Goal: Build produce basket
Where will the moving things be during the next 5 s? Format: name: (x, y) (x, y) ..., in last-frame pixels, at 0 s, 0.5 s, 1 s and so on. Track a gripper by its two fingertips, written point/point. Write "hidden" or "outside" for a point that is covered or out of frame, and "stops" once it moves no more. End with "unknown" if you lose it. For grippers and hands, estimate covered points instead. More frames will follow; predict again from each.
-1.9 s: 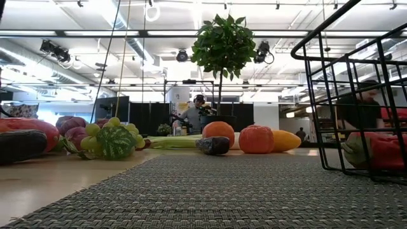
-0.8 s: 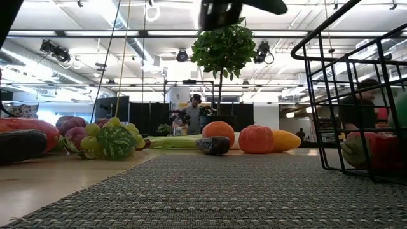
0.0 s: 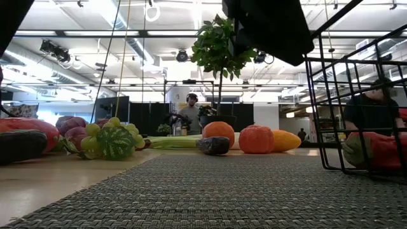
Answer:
robot's left gripper: (299, 63)/(308, 51) (263, 85)/(269, 77) (197, 59)/(198, 53) (188, 27)/(189, 11) (144, 44)/(153, 28) (118, 65)/(136, 55) (112, 78)/(131, 71) (97, 119)/(119, 111) (99, 139)/(123, 130) (107, 149)/(132, 141) (170, 96)/(173, 92)
robot's right gripper: outside outside outside (318, 17)/(341, 37) (268, 54)/(282, 66) (275, 90)/(281, 97) (280, 103)/(284, 111) (283, 109)/(287, 112) (286, 106)/(291, 110) (282, 70)/(289, 80) (303, 30)/(316, 48)

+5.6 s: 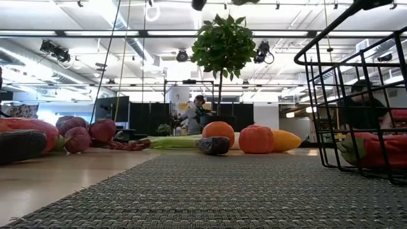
green grape bunch: hidden hidden hidden (376, 73) (385, 106) (394, 138) (399, 158) stops
dark wrinkled avocado: (213, 146) (213, 146) (213, 146) (213, 146) (213, 146) (213, 146) (213, 145) (210, 145) (207, 145) (204, 144) (200, 143)
robot's left gripper: outside outside outside outside (278, 15)/outside (203, 104)/(219, 94) (212, 132)/(229, 121) (190, 146)/(210, 140) (195, 146)/(213, 139) (189, 151)/(208, 145) (201, 133)/(213, 128)
robot's right gripper: outside/(355, 12) outside/(345, 17) outside/(340, 19) outside/(339, 19) outside/(341, 18) outside/(339, 19) (341, 13)/(344, 30) (337, 14)/(343, 30) (330, 7)/(338, 27) stops

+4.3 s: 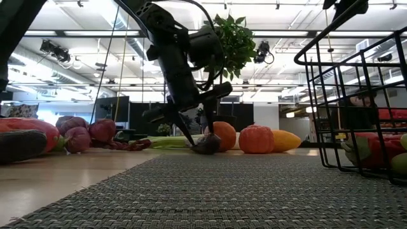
dark wrinkled avocado: (206, 144) (200, 143) hidden hidden hidden (385, 108) (386, 115) (386, 120) stops
robot's left gripper: (192, 149)/(211, 143) (195, 148)/(207, 144) (217, 75)/(228, 65) outside outside outside (245, 19)/outside (79, 58)/(89, 27) outside outside (75, 104)/(73, 97)
robot's right gripper: (331, 7)/(338, 27) (332, 7)/(337, 27) (328, 10)/(336, 28) (323, 9)/(338, 28) outside/(336, 22) outside/(337, 22) outside/(332, 23) outside/(307, 15) outside/(308, 15) outside/(309, 20) outside/(307, 16)

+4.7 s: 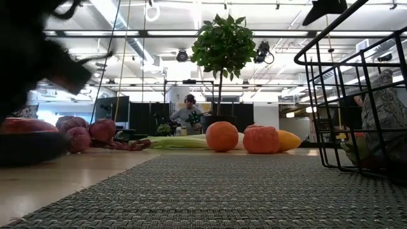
robot's left gripper: outside (155, 51)/(160, 37) outside outside outside (159, 28)/(167, 13) (104, 44)/(100, 30) (39, 70)/(37, 60) outside outside outside
robot's right gripper: outside/(308, 24) outside outside outside outside outside outside outside outside outside outside

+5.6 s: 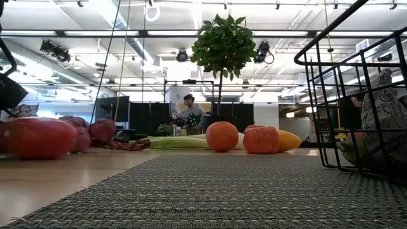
red-yellow mango: (38, 138) (79, 135) (97, 139) (110, 141) stops
robot's left gripper: outside outside/(8, 71) outside outside outside outside outside (137, 43)/(145, 7) (141, 36)/outside (142, 28)/outside (99, 105)/(117, 92)

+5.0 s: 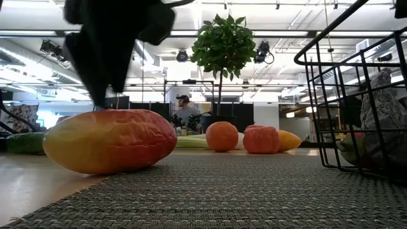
dark wrinkled avocado: (385, 120) (385, 120) (385, 120) (385, 120) (385, 120) (384, 121) (383, 127) stops
red-yellow mango: (110, 141) (103, 140) (96, 139) (143, 88) (221, 11) hidden (368, 61) stops
robot's left gripper: (99, 105)/(117, 92) (122, 107)/(152, 90) (109, 154)/(142, 146) (140, 122)/(172, 98) outside outside outside (267, 44)/(291, 9) (216, 87)/(226, 82) (217, 106)/(222, 98) (227, 123)/(234, 118)
robot's right gripper: outside outside outside outside outside outside outside outside outside/(393, 14) (322, 5)/(338, 30) (295, 21)/(307, 40)

